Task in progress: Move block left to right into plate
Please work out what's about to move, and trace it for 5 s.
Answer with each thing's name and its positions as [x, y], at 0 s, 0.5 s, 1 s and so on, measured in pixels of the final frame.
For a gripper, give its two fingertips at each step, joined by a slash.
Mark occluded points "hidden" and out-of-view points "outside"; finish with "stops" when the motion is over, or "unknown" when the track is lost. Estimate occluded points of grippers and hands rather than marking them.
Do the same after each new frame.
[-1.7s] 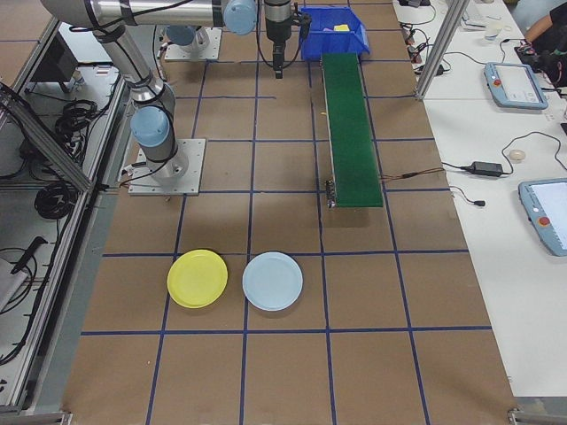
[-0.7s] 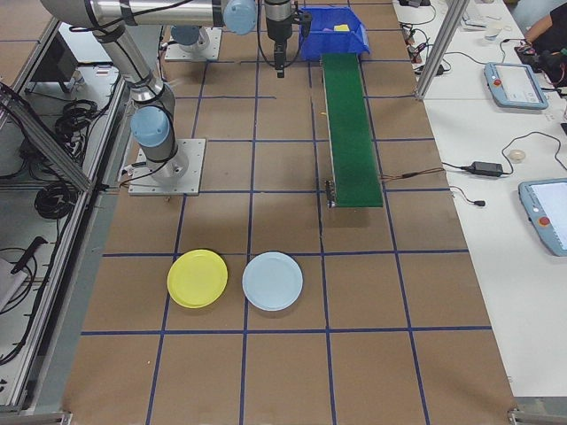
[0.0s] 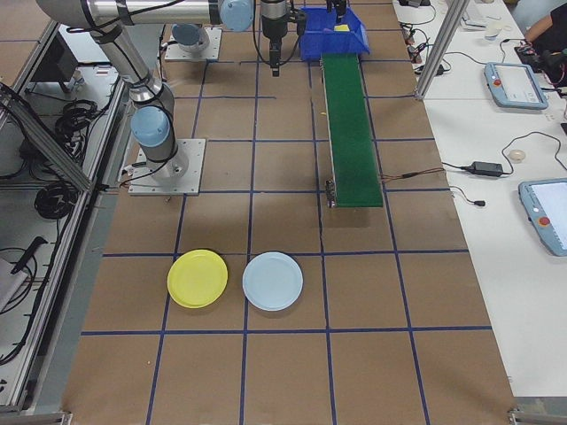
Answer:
purple block: [330, 35] [330, 35] [330, 35] [330, 26] [331, 14] [333, 26] [336, 37] [337, 47] [338, 55] [338, 61] [338, 66]
left gripper: [276, 75]/[276, 70] [277, 78]/[277, 72] [279, 80]/[279, 75] [281, 83]/[281, 78] [283, 87]/[283, 81] [283, 87]/[283, 81] [283, 87]/[283, 81] [283, 87]/[283, 81] [285, 87]/[285, 82] [314, 89]/[314, 83] [341, 91]/[342, 84]
right gripper: [339, 22]/[338, 18] [337, 28]/[336, 23] [335, 33]/[334, 28] [336, 25]/[335, 20] [338, 14]/[336, 8] [339, 25]/[338, 20] [341, 37]/[341, 32] [341, 46]/[341, 41] [340, 54]/[340, 49] outside outside

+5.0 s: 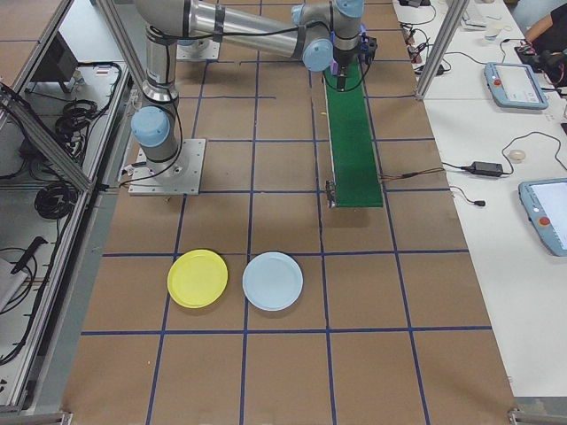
purple block: [338, 66] hidden hidden hidden hidden hidden [344, 97] [344, 102] [331, 143] [308, 204] [290, 250]
yellow block: hidden hidden hidden hidden [342, 16] [340, 26] [338, 35] hidden hidden hidden [342, 63]
left gripper: [340, 90]/[341, 84] [346, 94]/[348, 88] [350, 98]/[353, 91] [349, 99]/[351, 92] [346, 100]/[349, 93] [344, 102]/[347, 95] [341, 104]/[345, 97] [343, 109]/[345, 100] [331, 149]/[331, 140] [309, 211]/[307, 201] [294, 255]/[290, 245]
right gripper: outside outside [344, 31]/[344, 25] [344, 20]/[344, 15] [343, 16]/[343, 11] [341, 26]/[341, 21] [339, 36]/[339, 31] [341, 48]/[341, 42] [339, 44]/[339, 38] [335, 30]/[335, 25] [332, 21]/[332, 16]

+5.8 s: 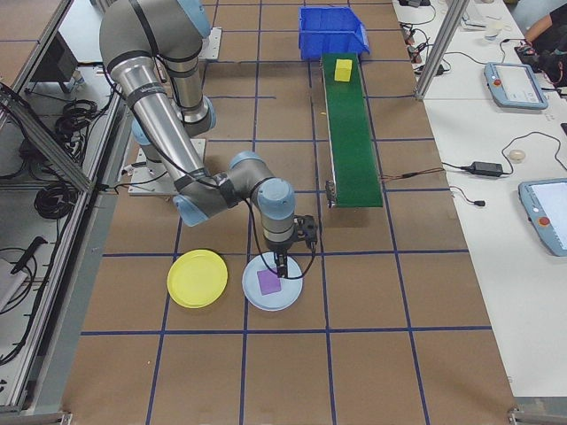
yellow block: [343, 70] hidden hidden hidden [347, 94] [347, 106] [348, 117] [342, 137] [310, 191] [242, 240] [197, 271]
left gripper: [283, 276]/[279, 265] [315, 201]/[313, 192] [337, 141]/[338, 134] [337, 116]/[340, 109] [337, 103]/[342, 96] [340, 114]/[343, 106] [343, 125]/[345, 117] [339, 144]/[341, 135] [306, 198]/[309, 188] [232, 250]/[238, 240] [197, 271]/[205, 261]

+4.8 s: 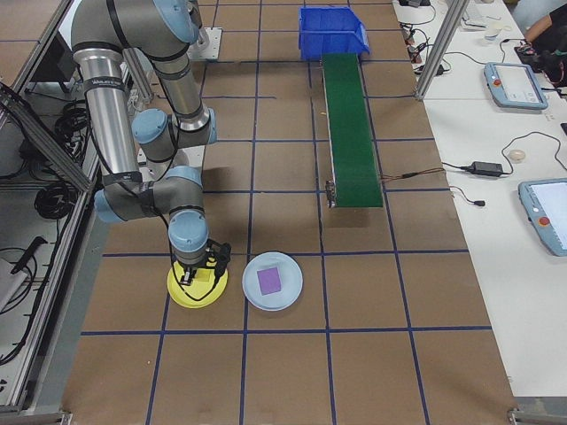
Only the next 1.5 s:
left gripper: [184, 283]/[192, 273] [221, 248]/[227, 239] [257, 213]/[261, 205] [293, 179]/[295, 170]

